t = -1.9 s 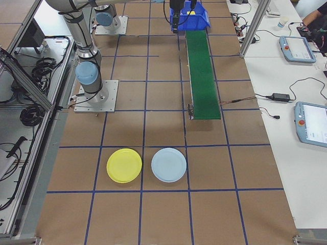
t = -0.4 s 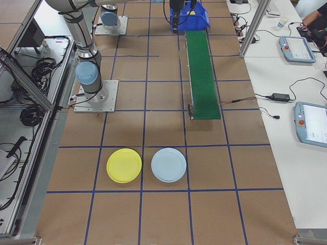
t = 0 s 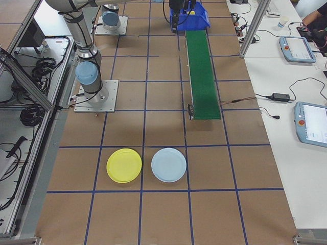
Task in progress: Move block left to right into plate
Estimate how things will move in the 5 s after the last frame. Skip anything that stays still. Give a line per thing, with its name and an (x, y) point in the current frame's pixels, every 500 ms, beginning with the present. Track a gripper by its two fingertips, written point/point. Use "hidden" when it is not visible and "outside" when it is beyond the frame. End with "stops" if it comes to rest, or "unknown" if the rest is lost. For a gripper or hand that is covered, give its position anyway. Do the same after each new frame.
purple block: hidden hidden hidden hidden hidden hidden (193, 23) (194, 29) (194, 33) (195, 36) (196, 38)
right gripper: (186, 13)/(186, 9) (184, 13)/(184, 9) (184, 12)/(184, 8) (184, 10)/(184, 6) (185, 7)/(185, 3) (189, 13)/(188, 9) (194, 23)/(194, 19) (196, 30)/(195, 25) (196, 28)/(196, 23) (197, 17)/(196, 13) (197, 9)/(196, 4)

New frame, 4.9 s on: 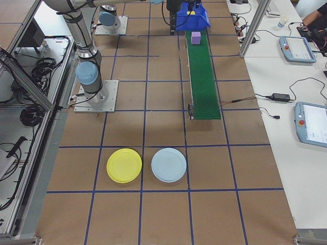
purple block: (196, 38) (196, 41) (196, 44) (197, 47) (197, 50) (198, 53) (198, 56) (199, 60) (199, 63) (200, 67) (200, 70)
left gripper: (172, 35)/(172, 29) (172, 35)/(172, 29) (172, 35)/(172, 29) (173, 36)/(173, 31) (182, 45)/(182, 39) (190, 54)/(191, 48) (194, 63)/(195, 56) (197, 71)/(198, 64) (200, 80)/(201, 73) (203, 82)/(204, 75) (204, 82)/(205, 74)
right gripper: (197, 8)/(197, 4) (193, 10)/(193, 6) (189, 13)/(189, 9) (186, 15)/(186, 11) outside outside outside outside (196, 25)/(196, 21) (196, 25)/(196, 20) outside

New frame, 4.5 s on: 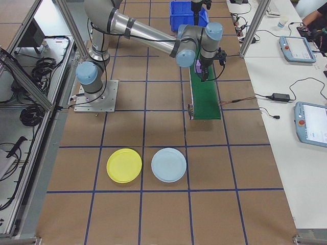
purple block: (200, 67) (200, 70) (200, 74) (201, 77) (201, 80) (202, 83) (196, 105) (188, 133) (178, 153) (168, 164) (168, 165)
yellow block: hidden hidden hidden hidden hidden hidden hidden hidden (199, 56) (199, 59) (200, 63)
left gripper: (203, 82)/(204, 75) (204, 82)/(205, 74) (205, 82)/(205, 74) (205, 82)/(205, 74) (205, 84)/(205, 77) (204, 87)/(204, 80) (199, 110)/(198, 103) (191, 139)/(190, 131) (182, 160)/(181, 151) (172, 172)/(171, 161) (176, 173)/(175, 160)

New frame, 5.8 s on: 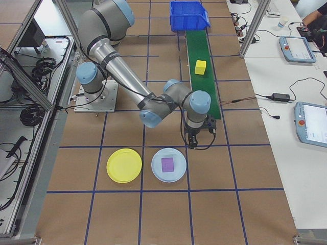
yellow block: (200, 67) (201, 72) (202, 76) (202, 80) (203, 83) (195, 99) (183, 120) (171, 141) (152, 153) (130, 163) (125, 165)
left gripper: (193, 148)/(192, 138) (201, 116)/(201, 107) (210, 84)/(209, 76) (207, 86)/(207, 78) (204, 89)/(204, 81) (195, 104)/(196, 96) (184, 126)/(184, 117) (172, 147)/(172, 138) (152, 161)/(152, 150) (129, 173)/(129, 160) (134, 171)/(134, 159)

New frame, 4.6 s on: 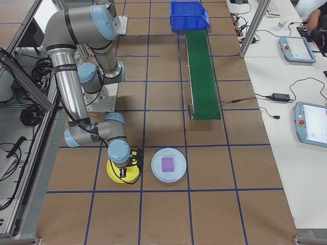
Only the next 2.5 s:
left gripper: (123, 176)/(124, 162) (138, 170)/(138, 157) (153, 163)/(152, 152) (161, 127)/(160, 118) (165, 78)/(165, 71) (168, 47)/(169, 41)

